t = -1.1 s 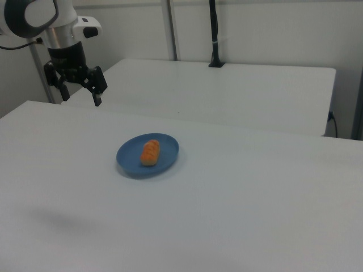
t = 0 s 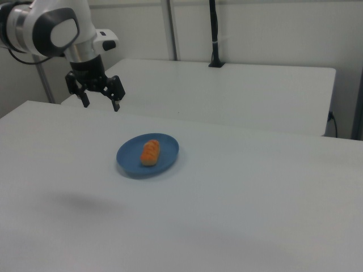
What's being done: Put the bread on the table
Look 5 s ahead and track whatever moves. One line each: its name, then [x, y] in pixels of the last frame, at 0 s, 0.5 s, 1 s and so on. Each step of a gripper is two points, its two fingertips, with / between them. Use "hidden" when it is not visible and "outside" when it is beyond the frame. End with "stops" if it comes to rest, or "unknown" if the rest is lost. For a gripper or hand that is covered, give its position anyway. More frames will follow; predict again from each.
golden bread roll: [150, 153] [150, 153] [150, 153] [150, 153] [150, 153] [151, 153] [152, 154] [137, 140] [118, 123] [89, 119] [69, 122]
gripper: [117, 110]/[89, 107] [137, 117]/[111, 115] [150, 133]/[126, 131] [156, 146]/[133, 146] [161, 149]/[138, 149] [163, 151]/[140, 153] [159, 156]/[148, 157] [156, 150]/[146, 150] [130, 127]/[120, 127] [90, 117]/[80, 116] [70, 126]/[60, 125]

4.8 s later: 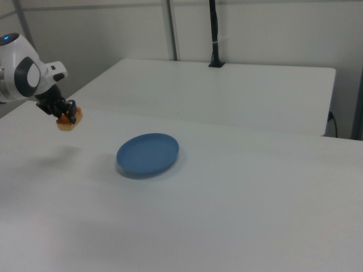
golden bread roll: [69, 118] [67, 129] [66, 136] [65, 138] stops
gripper: [75, 122]/[65, 121] [70, 133]/[60, 132] [71, 139]/[62, 137] [69, 142]/[60, 140] [73, 142]/[54, 138] [76, 121]/[58, 117] [80, 108]/[61, 101] [71, 107]/[52, 99] [73, 112]/[52, 103] [82, 116]/[58, 109] [85, 109]/[58, 102]

